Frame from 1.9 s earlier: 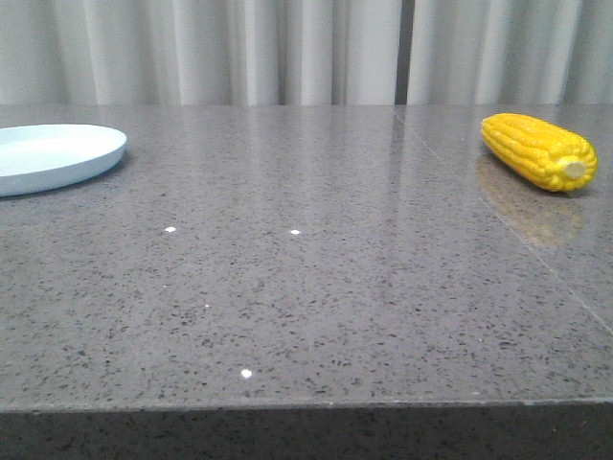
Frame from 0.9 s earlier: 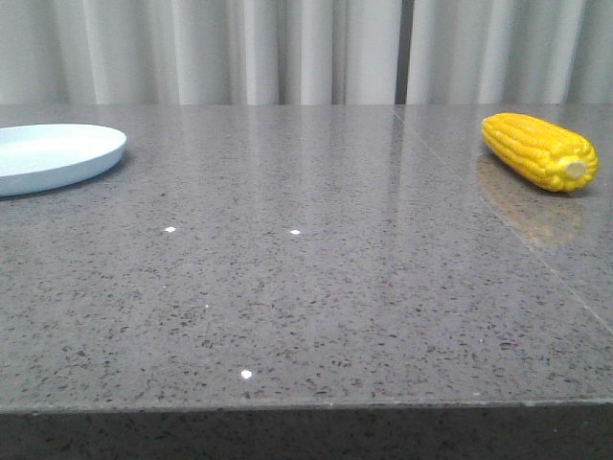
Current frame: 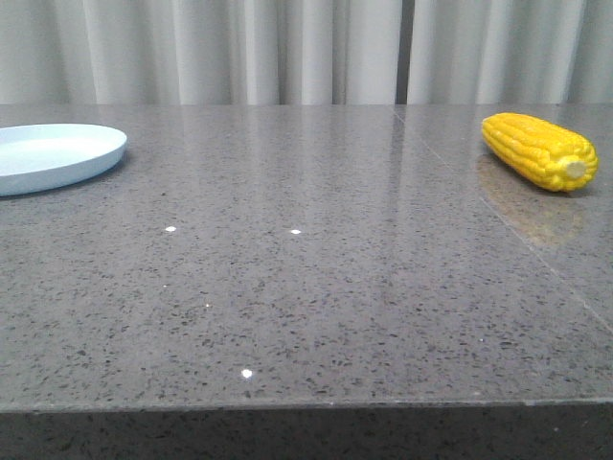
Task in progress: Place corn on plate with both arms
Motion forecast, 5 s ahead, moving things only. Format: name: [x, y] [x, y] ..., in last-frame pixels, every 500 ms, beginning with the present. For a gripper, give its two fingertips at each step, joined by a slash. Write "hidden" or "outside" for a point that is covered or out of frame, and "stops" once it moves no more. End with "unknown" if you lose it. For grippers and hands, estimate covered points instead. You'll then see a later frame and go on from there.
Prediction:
light blue plate: [21, 160] [21, 160] [21, 160] [21, 160] [21, 160] [25, 157] [50, 143] [172, 142] [269, 149] [274, 175] [276, 175]
robot's left gripper: outside outside outside outside outside outside outside [103, 60]/[104, 60] [185, 114]/[186, 114] [179, 133]/[196, 127] [129, 34]/[161, 26]

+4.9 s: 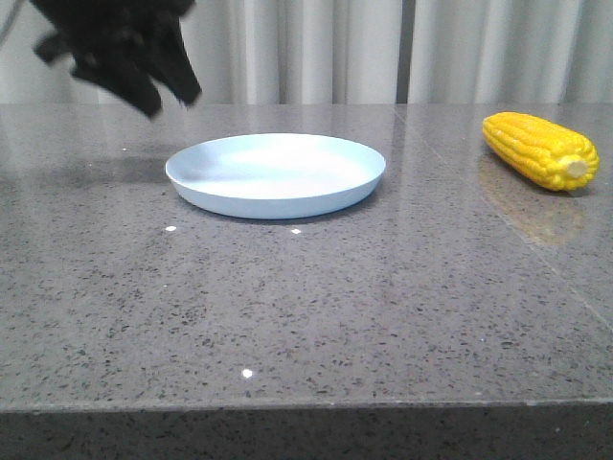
yellow corn cob: [539, 151] [539, 151] [539, 151] [541, 149] [541, 145] [378, 60] [295, 145] [294, 148] [292, 152] stops
robot's left gripper: [153, 89]/[183, 81] outside outside outside outside outside outside outside outside outside outside
robot's right gripper: outside outside outside [536, 108]/[600, 110] [518, 158]/[560, 159] [353, 71]/[399, 76] [262, 144]/[315, 155] [274, 49]/[340, 61] outside outside outside

